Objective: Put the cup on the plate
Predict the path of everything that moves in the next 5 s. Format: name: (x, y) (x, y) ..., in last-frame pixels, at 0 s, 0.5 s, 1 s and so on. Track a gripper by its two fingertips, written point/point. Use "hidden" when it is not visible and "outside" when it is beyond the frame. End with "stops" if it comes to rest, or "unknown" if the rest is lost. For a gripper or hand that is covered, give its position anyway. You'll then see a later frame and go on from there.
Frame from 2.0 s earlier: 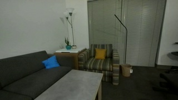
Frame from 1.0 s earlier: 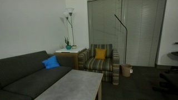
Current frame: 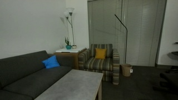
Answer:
black robot gripper: outside outside outside outside (3, 96)/(6, 95) (4, 97)/(8, 95) (3, 98)/(13, 97) (1, 99)/(18, 99) outside outside outside

